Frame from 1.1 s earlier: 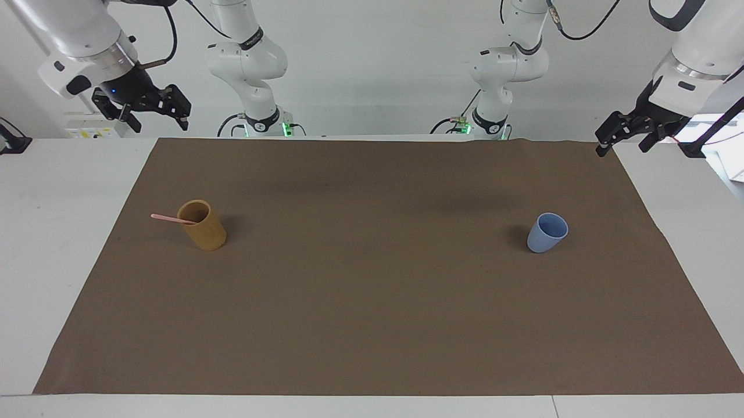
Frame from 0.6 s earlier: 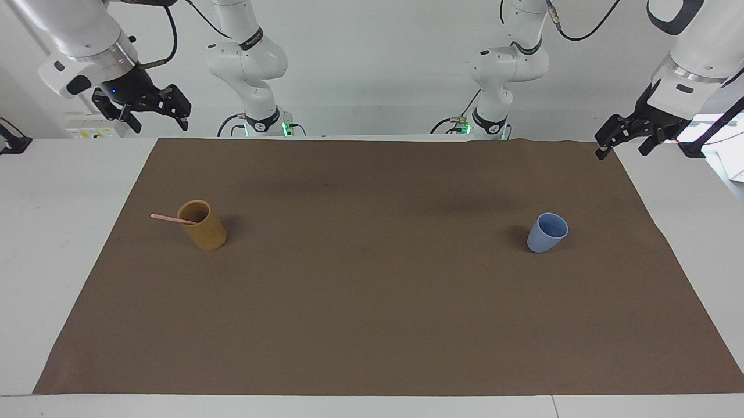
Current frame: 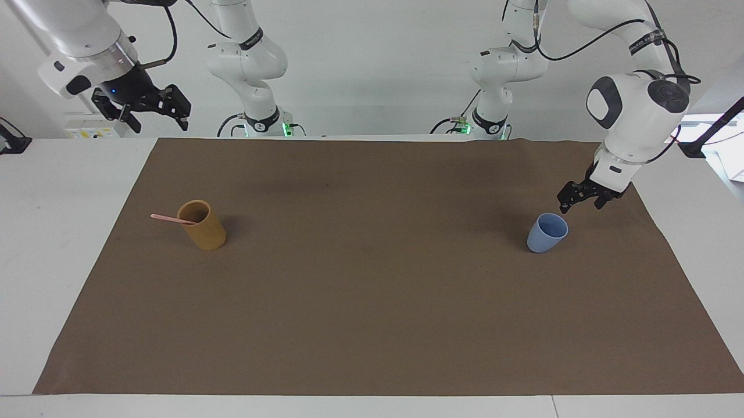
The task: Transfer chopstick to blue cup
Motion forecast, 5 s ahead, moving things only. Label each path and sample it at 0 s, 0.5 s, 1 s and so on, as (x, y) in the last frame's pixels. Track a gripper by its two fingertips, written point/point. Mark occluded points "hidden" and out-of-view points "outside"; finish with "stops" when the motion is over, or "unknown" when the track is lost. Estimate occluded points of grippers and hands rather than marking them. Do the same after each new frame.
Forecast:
blue cup: (548, 232) (548, 232) (503, 232) (411, 230) (384, 226) stops
robot's left gripper: (565, 211)/(597, 206) (554, 228)/(573, 223) (534, 238)/(536, 237) (410, 226)/(412, 226) (392, 229)/(405, 225) (459, 191)/(492, 176) (594, 166)/(631, 157) stops
robot's right gripper: (140, 130)/(184, 128) (140, 130)/(184, 128) (140, 130)/(184, 128) (140, 130)/(184, 128) (140, 130)/(184, 128) (141, 131)/(184, 130) (155, 178)/(195, 174) (153, 214)/(192, 211) (148, 225)/(183, 223) (156, 223)/(180, 221) (166, 224)/(176, 223)

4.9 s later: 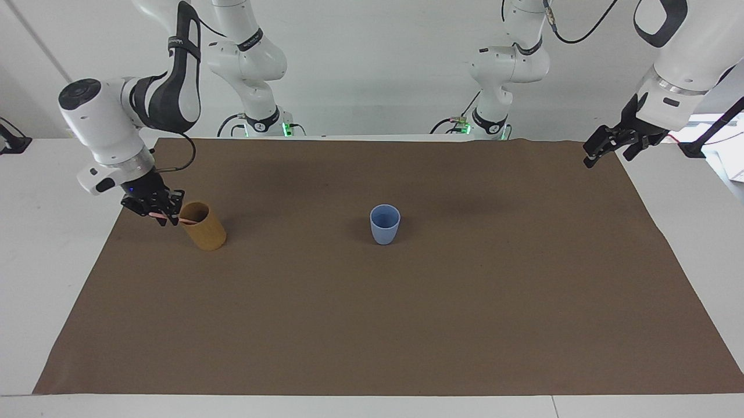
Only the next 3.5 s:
pink chopstick: (177, 219) (170, 210) (173, 155) (312, 175) (389, 208) (387, 208) (382, 228) (384, 228)
robot's right gripper: (164, 224)/(177, 223) (163, 220)/(168, 219) (158, 156)/(163, 155) (310, 166)/(315, 165) (386, 209)/(390, 208) (384, 210)/(388, 209) (371, 204)/(390, 202) (284, 190)/(327, 194)

